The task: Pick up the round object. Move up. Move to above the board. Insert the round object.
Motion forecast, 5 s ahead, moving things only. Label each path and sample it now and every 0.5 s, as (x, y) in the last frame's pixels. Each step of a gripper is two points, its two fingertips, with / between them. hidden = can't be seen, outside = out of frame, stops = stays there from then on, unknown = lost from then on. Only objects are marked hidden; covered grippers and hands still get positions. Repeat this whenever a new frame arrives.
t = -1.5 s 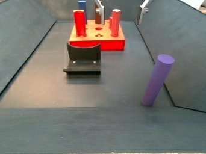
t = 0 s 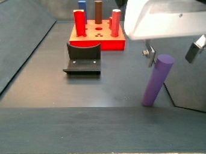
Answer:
purple cylinder: (157, 80) (157, 80) (165, 80) (168, 81) (170, 78) (176, 68) (189, 62) (197, 54) (171, 21) (149, 8) (132, 3)
gripper: (151, 64)/(186, 61) (152, 72)/(187, 68) (159, 73)/(180, 71) (163, 74)/(179, 72) (164, 71)/(180, 69) (169, 59)/(186, 58) (192, 49)/outside outside outside outside outside

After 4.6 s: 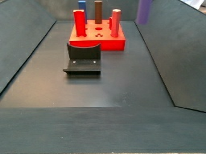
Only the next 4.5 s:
purple cylinder: (145, 6) (129, 2) hidden hidden (109, 0) (106, 2) (101, 5) (98, 8) (98, 12) (98, 15)
gripper: outside outside outside outside outside outside outside outside outside (93, 4)/(102, 4)

